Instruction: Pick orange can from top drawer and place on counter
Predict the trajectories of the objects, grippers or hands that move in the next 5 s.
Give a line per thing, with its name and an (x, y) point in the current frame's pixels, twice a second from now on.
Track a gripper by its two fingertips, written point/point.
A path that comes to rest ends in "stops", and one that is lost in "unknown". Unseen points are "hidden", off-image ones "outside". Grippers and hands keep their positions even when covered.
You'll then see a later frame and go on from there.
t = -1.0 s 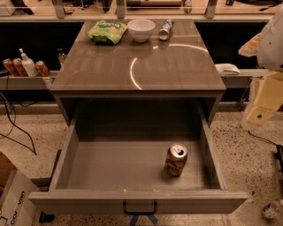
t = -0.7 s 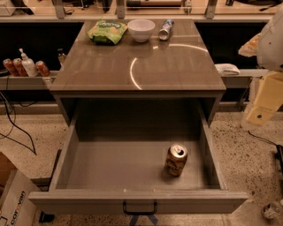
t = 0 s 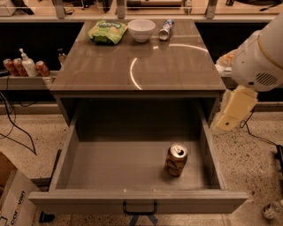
orange can: (176, 160) (176, 160) (176, 160) (176, 160) (176, 160) (176, 161) (176, 162) (180, 141) (183, 121) (190, 93) (189, 74)
robot gripper: (217, 131)/(218, 62) (204, 141)/(207, 80) (198, 153)/(202, 99) (187, 160)/(194, 113) (176, 166)/(185, 124) (173, 169)/(181, 135) (176, 169)/(181, 150) (180, 149)/(185, 130) (184, 129)/(189, 109) (192, 99)/(197, 78) (191, 78)/(195, 59)

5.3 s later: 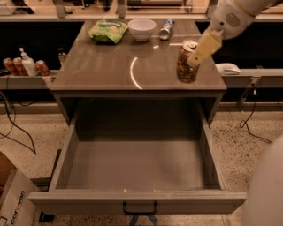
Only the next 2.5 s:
orange can: (188, 61) (185, 43) (182, 41) (179, 46) (178, 53) (177, 57)
robot gripper: (190, 63)/(194, 46) (185, 44)/(189, 28) (180, 40)/(185, 25) (177, 45)/(182, 30) (176, 50)/(181, 36) (175, 54)/(180, 41)

